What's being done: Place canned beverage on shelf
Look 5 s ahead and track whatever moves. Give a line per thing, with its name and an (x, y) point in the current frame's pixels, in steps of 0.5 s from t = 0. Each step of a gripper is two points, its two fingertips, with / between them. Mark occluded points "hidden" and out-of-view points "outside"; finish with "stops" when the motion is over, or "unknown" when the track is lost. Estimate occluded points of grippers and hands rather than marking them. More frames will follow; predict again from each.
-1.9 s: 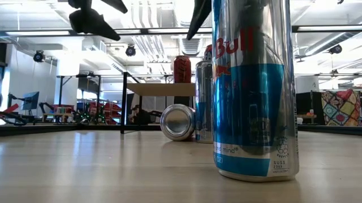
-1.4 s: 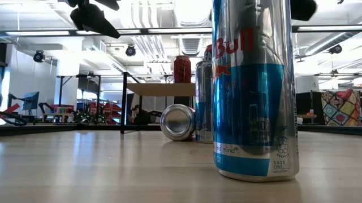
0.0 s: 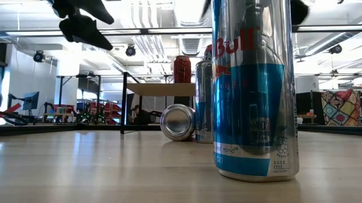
robot's left gripper: (110, 48)/(112, 25) (112, 48)/(116, 26) (112, 34)/(117, 6) (116, 22)/outside (116, 23)/outside (117, 24)/outside (117, 24)/outside (117, 25)/outside (118, 28)/(124, 5) (113, 31)/(120, 11) (99, 38)/(104, 23)
robot's right gripper: (196, 28)/(232, 51) (196, 46)/(227, 62) (182, 36)/(210, 54) (182, 34)/(211, 57) (177, 41)/(204, 60) (178, 46)/(205, 64) (179, 42)/(207, 63) (179, 40)/(208, 62) (176, 36)/(202, 54) (201, 48)/(226, 55) (197, 65)/(227, 73)

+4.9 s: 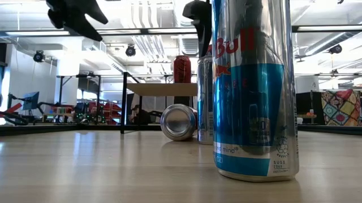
red Coca-Cola can with white lettering: hidden hidden hidden hidden hidden (176, 30) (175, 28) (176, 25) (171, 22) (168, 20) (172, 30)
red Coca-Cola can with black lettering: (182, 122) (180, 122) (176, 122) (168, 122) (159, 122) (153, 122) (154, 122) (159, 122) (163, 122) (161, 122) (157, 122)
robot's left gripper: (101, 39)/(106, 23) (100, 36)/(102, 22) (100, 40)/(102, 28) (101, 43)/(105, 33) (121, 40)/(128, 28) (154, 27)/(160, 13) (174, 26)/(186, 17) (175, 26)/(186, 17) (169, 29)/(181, 20) (166, 27)/(176, 19) (173, 32)/(181, 21)
robot's right gripper: (199, 61)/(228, 69) (195, 82)/(225, 87) (199, 92)/(222, 95) (188, 55)/(212, 64) (176, 19)/(196, 32) (169, 11)/(189, 25) (169, 9)/(189, 25) (170, 6)/(191, 22) (162, 1)/(183, 18) outside/(183, 15) outside

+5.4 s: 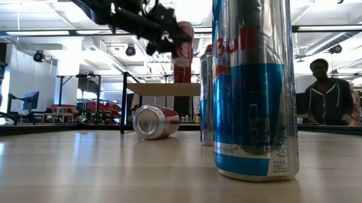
red Coca-Cola can with white lettering: (183, 44) (184, 64) (184, 65) stops
robot's left gripper: (181, 48)/(189, 39) (182, 67)/(191, 61) (183, 72)/(191, 65) (178, 78)/(188, 71) (167, 79)/(177, 72) (139, 63)/(149, 53) (134, 53)/(145, 35) (119, 66)/(130, 46) (93, 66)/(100, 40) (72, 43)/(71, 9) (62, 46)/(60, 12)
robot's right gripper: outside outside outside outside outside outside outside outside/(217, 10) (162, 31)/(200, 46) (158, 72)/(198, 84) (152, 79)/(190, 93)

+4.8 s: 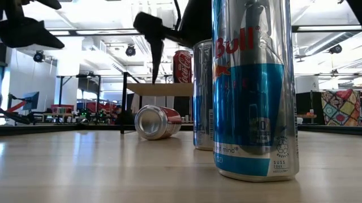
red Coca-Cola can with black lettering: (158, 122) (158, 122) (156, 122) (154, 122) (160, 122) (172, 53) (177, 6) (173, 0) (170, 0) (168, 0) (156, 5)
robot's left gripper: (62, 45)/(60, 10) (63, 47)/(60, 14) (65, 51)/(65, 19) (71, 54)/(77, 26) (73, 54)/(76, 27) (93, 30)/(90, 1) outside outside outside outside outside
robot's right gripper: (153, 83)/(191, 97) (154, 87)/(187, 100) (152, 105)/(182, 119) (135, 124)/(164, 139) (141, 131)/(166, 141) (165, 56)/(187, 67) outside/(172, 11) outside/(166, 3) outside outside outside/(164, 0)

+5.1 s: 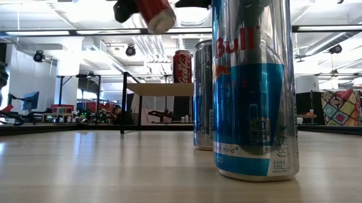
red Coca-Cola can with black lettering: (154, 7) (170, 34) (175, 48) (180, 62) stops
robot's left gripper: (158, 6)/outside (173, 32)/(180, 22) (180, 54)/(190, 49) (179, 58)/(192, 54) (176, 44)/(190, 36) (151, 27)/(160, 11) (66, 12)/outside outside outside outside outside
robot's right gripper: outside/(172, 5) outside/(210, 7) outside/(243, 1) outside/(245, 3) outside/(245, 7) outside/(217, 3) outside/(164, 10) outside/(59, 0) outside/(36, 25) outside/(176, 21) outside

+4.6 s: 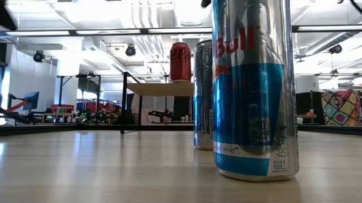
blue and silver Red Bull can: (214, 95) (214, 95) (214, 95) (214, 95) (214, 95) (214, 95) (214, 95) (214, 95) (215, 95) (210, 81) hidden
robot's left gripper: (14, 27)/outside outside (115, 1)/outside (119, 20)/outside (99, 13)/outside (61, 57)/(62, 45) (58, 50)/(50, 30) (70, 46)/(55, 21) (79, 55)/(66, 39) (96, 55)/(89, 40) (128, 12)/outside
robot's right gripper: outside/(197, 11) outside outside/(222, 1) outside/(237, 24) outside/(222, 20) outside/(222, 21) outside/(224, 23) (185, 5)/(207, 39) (186, 44)/(213, 65) (198, 64)/(216, 77) outside

